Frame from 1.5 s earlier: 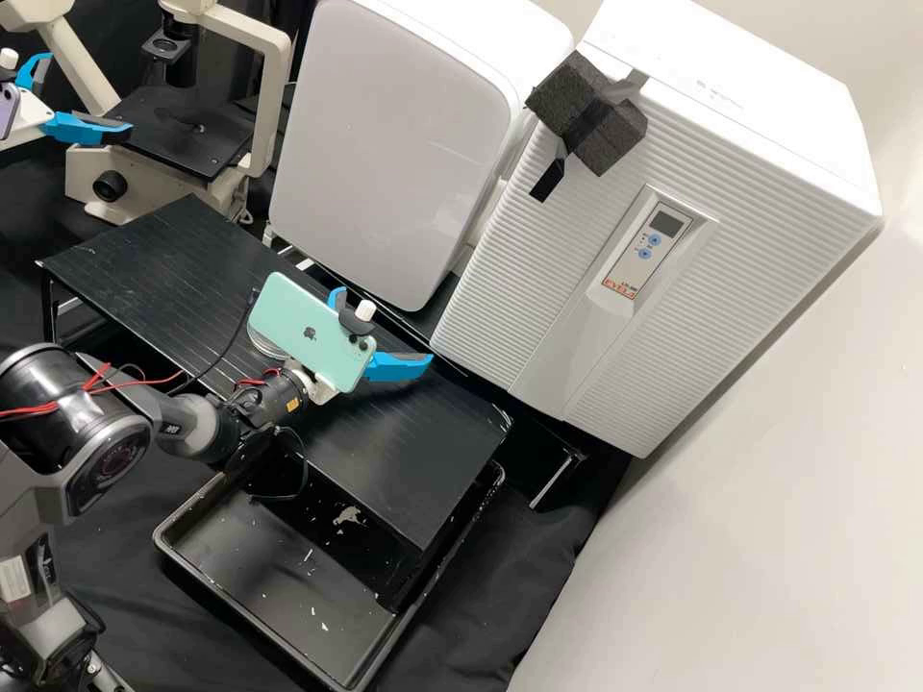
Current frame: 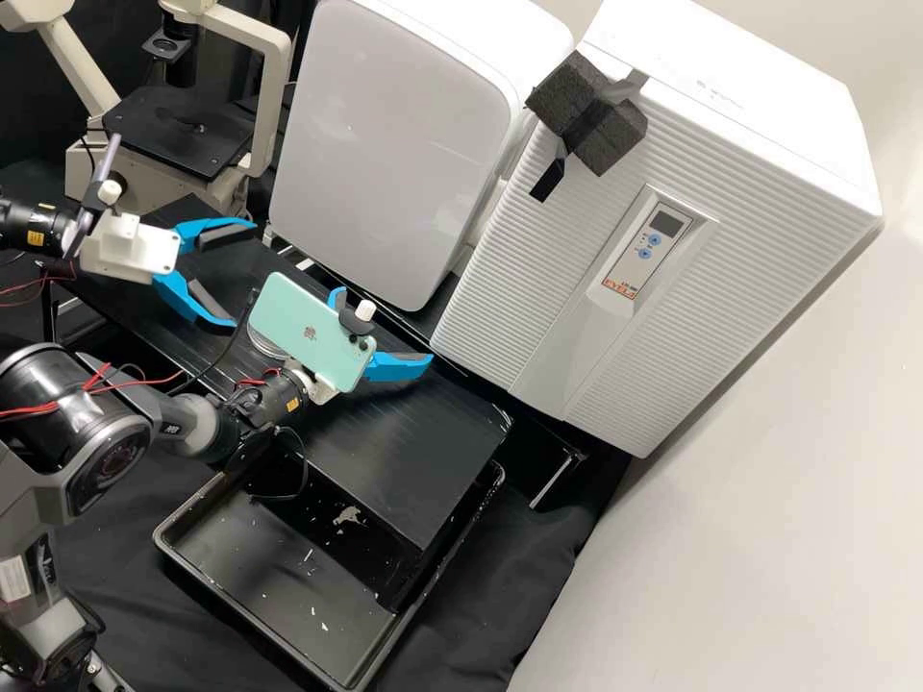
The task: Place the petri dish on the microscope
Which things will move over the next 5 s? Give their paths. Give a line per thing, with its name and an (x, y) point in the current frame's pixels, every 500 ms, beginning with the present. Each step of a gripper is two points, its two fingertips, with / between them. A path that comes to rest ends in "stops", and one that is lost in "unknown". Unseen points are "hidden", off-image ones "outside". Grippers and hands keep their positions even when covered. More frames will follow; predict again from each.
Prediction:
clear petri dish: (281, 330) (281, 330) (281, 330) (281, 330) (281, 330) (281, 328) (272, 308) (257, 276) (242, 244) (214, 198) (182, 148)
left gripper: (257, 225)/(238, 324) (274, 245)/(254, 338) (290, 265)/(270, 352) (307, 285)/(286, 366) (307, 286)/(286, 367) (305, 294)/(287, 360) (291, 278)/(281, 334) (271, 244)/(268, 300) (251, 210)/(255, 266) (213, 166)/(232, 218) (171, 118)/(206, 166)

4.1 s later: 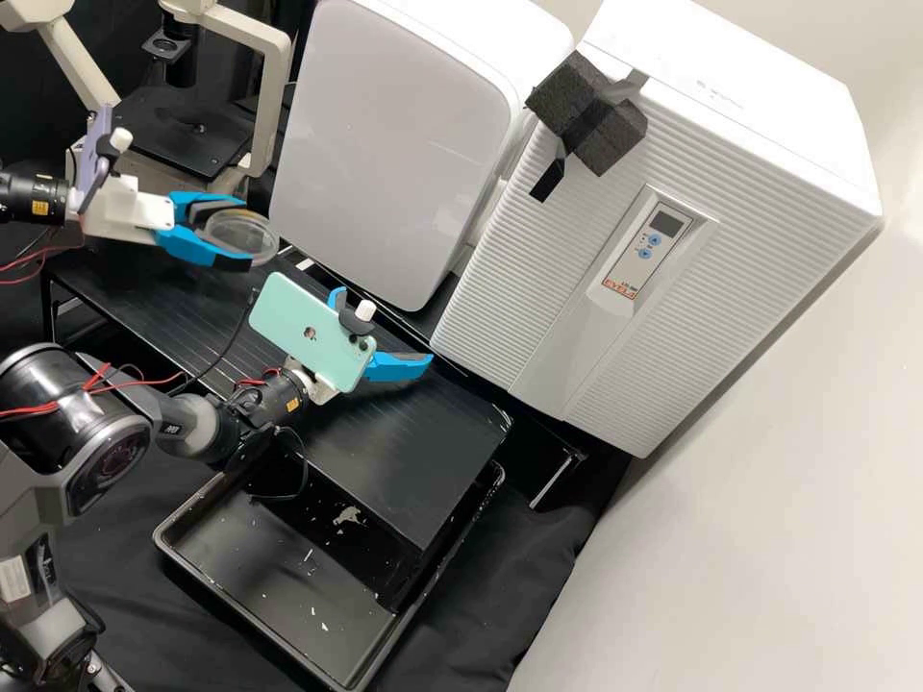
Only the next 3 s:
clear petri dish: (239, 238) (207, 188) (175, 138) (171, 116) (176, 112) stops
left gripper: (247, 203)/(252, 259) (205, 156)/(227, 208) (163, 109)/(201, 156) (153, 88)/(201, 132) (156, 84)/(206, 129) (160, 84)/(212, 130) (100, 90)/(174, 142)

